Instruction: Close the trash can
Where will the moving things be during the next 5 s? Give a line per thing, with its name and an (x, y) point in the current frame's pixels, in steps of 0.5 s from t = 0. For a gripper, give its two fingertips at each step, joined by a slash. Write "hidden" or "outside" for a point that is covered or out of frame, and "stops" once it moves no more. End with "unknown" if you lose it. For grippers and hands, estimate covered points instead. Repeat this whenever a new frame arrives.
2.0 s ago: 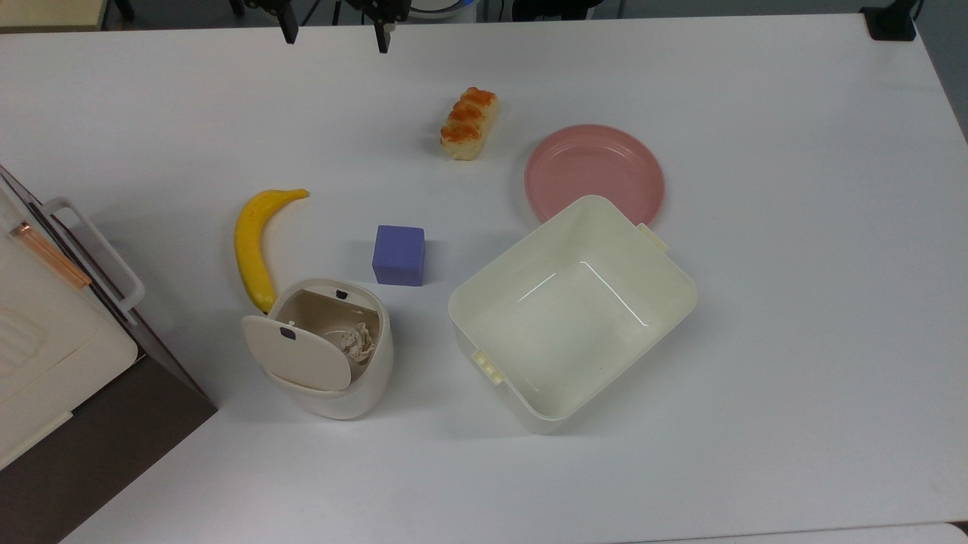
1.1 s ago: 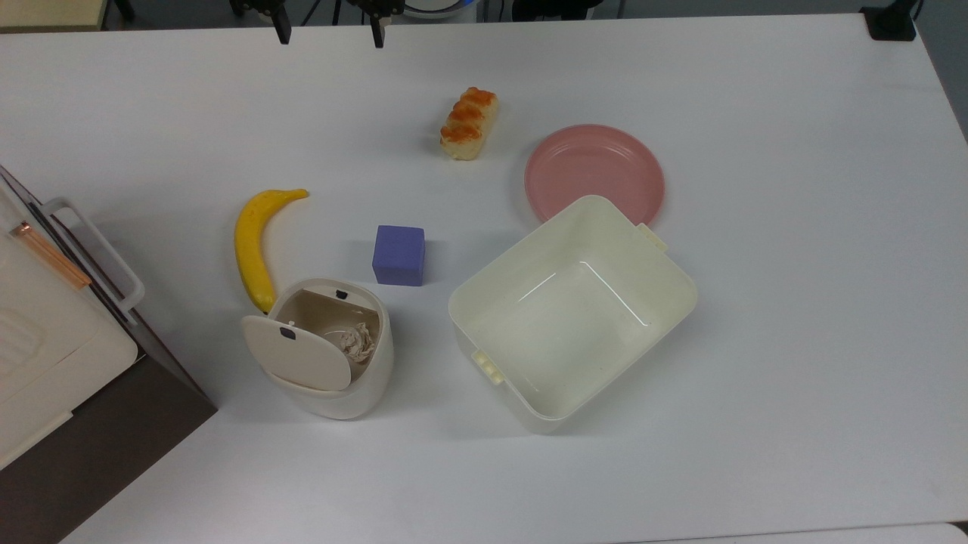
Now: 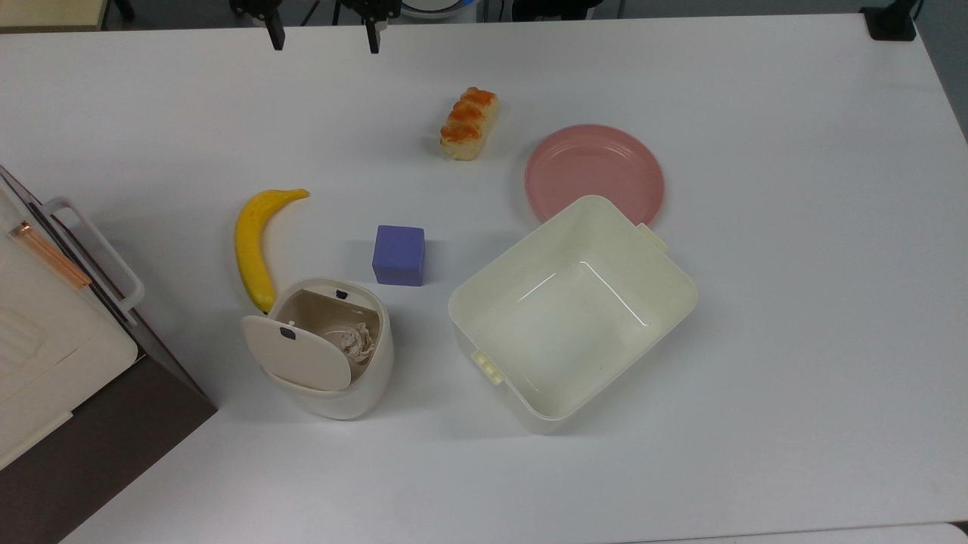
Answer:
gripper: (287, 47)/(373, 50) (280, 59)/(367, 64) (289, 85)/(360, 90) (331, 153)/(332, 154) (305, 223)/(306, 224) (262, 284)/(262, 285) (259, 323)/(259, 323) (255, 333)/(255, 333) (258, 337)/(258, 337) (289, 339)/(290, 340) (303, 318)/(303, 318)

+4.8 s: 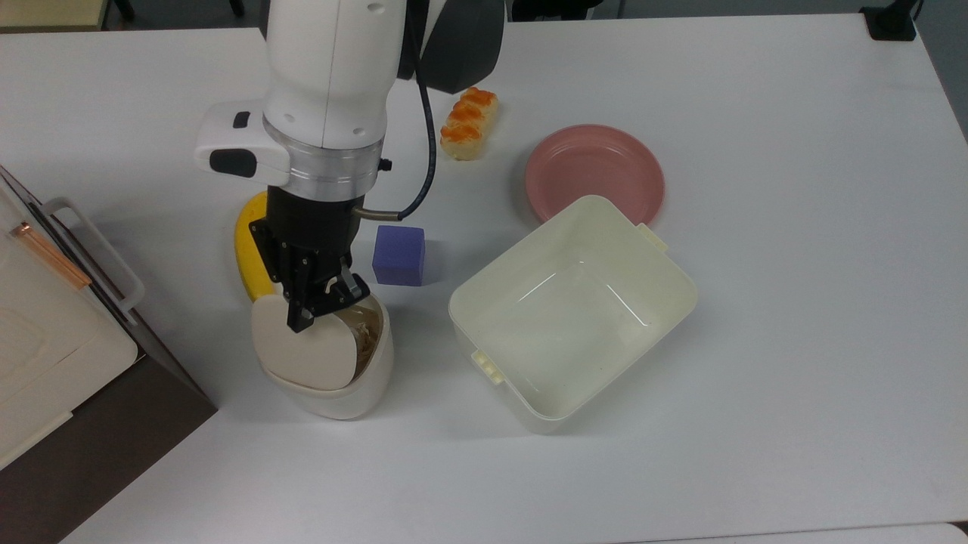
gripper: (299, 326)/(299, 327) (298, 312)/(299, 312) (317, 300)/(318, 300) (323, 296)/(324, 297) (323, 297)/(323, 297) (326, 296)/(326, 297) (329, 297)/(330, 298) (332, 296)/(333, 297) (300, 293)/(300, 294) (300, 241)/(301, 242) (296, 124)/(313, 127)

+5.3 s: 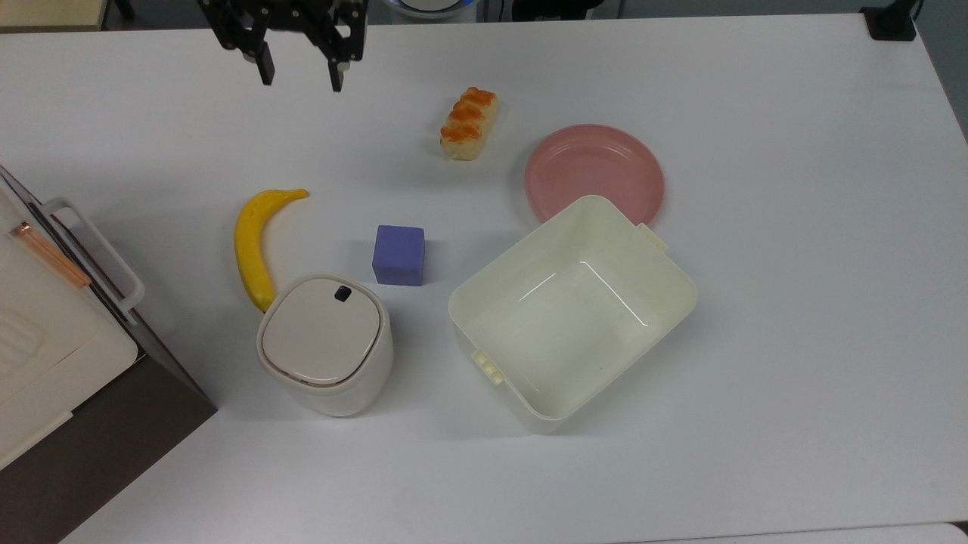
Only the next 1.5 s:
gripper: (275, 81)/(336, 87) (268, 60)/(355, 66) (271, 50)/(358, 54) (280, 43)/(364, 47)

